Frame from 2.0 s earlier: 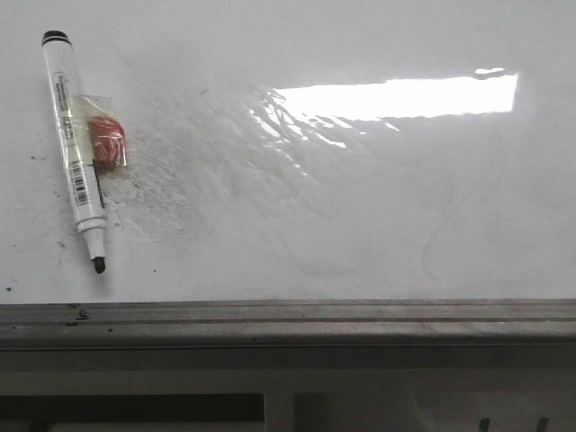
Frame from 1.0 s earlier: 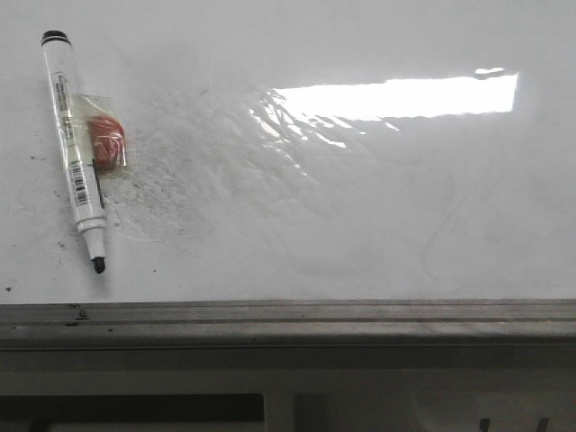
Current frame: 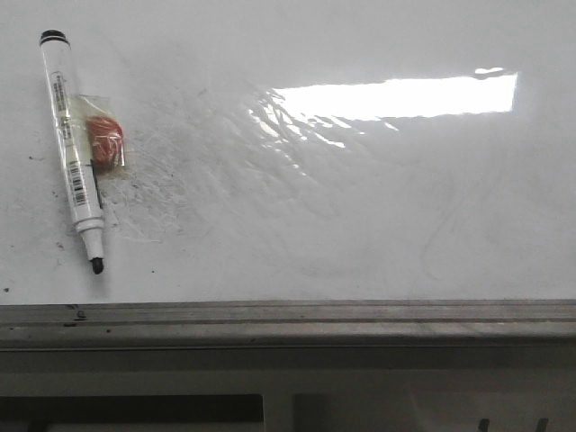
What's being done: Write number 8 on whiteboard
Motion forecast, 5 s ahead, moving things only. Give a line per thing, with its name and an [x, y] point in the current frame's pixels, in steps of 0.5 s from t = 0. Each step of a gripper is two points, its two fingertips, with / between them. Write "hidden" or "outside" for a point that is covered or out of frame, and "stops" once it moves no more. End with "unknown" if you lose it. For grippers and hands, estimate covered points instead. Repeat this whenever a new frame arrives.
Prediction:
white marker with taped red magnet: [78, 149] [78, 149] [78, 149] [78, 149] [78, 149] [85, 144] [103, 132] [129, 150] [161, 116] [179, 83] [178, 96]
left gripper: outside outside outside outside outside [105, 196]/[91, 185] [122, 191]/[105, 180] [137, 219]/[119, 207] [136, 212]/[114, 181] [142, 196]/[121, 147] [146, 208]/[126, 148]
right gripper: outside outside outside outside outside outside outside outside [454, 92]/[437, 58] [326, 90]/[307, 56] [231, 77]/[207, 47]

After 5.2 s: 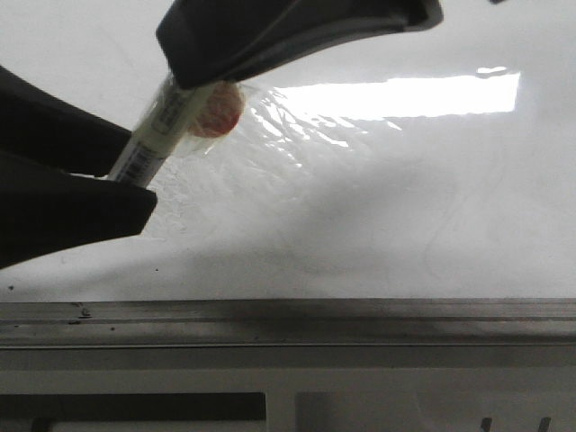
white marker with taped red magnet: [177, 102] [231, 17] [283, 22] [306, 54] [309, 46] [297, 0] [223, 53] [178, 96] [173, 91] [90, 129] [68, 146]
left gripper: [148, 212]/[129, 149] outside outside outside outside outside outside [178, 185]/[144, 134] [170, 172]/[143, 137] [101, 169]/[79, 172] [88, 175]/[61, 190]
right gripper: [193, 72]/[167, 43] outside outside [347, 19]/[315, 11] [331, 41]/[292, 27] outside outside [228, 53]/[169, 38] [231, 45]/[139, 21] [235, 49]/[129, 25] [232, 50]/[134, 29]

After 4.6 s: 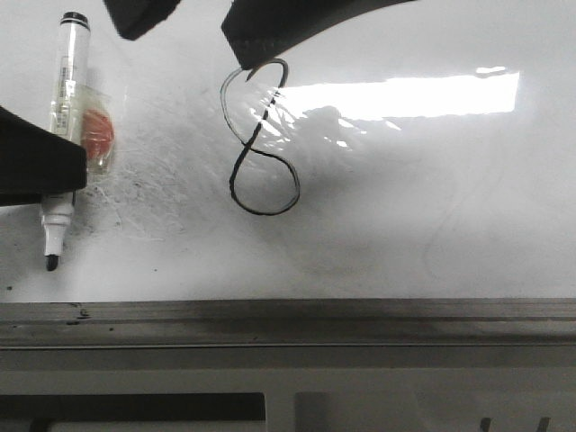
white marker with taped red magnet: [69, 139] [68, 148] [66, 157] stops
left gripper: [84, 168]/[63, 180] [89, 176]/[61, 192] [94, 184]/[59, 205] outside outside outside outside outside outside outside outside
right gripper: [236, 50]/[128, 27] [230, 50]/[135, 29] [225, 50]/[143, 31] outside outside outside outside outside outside outside outside

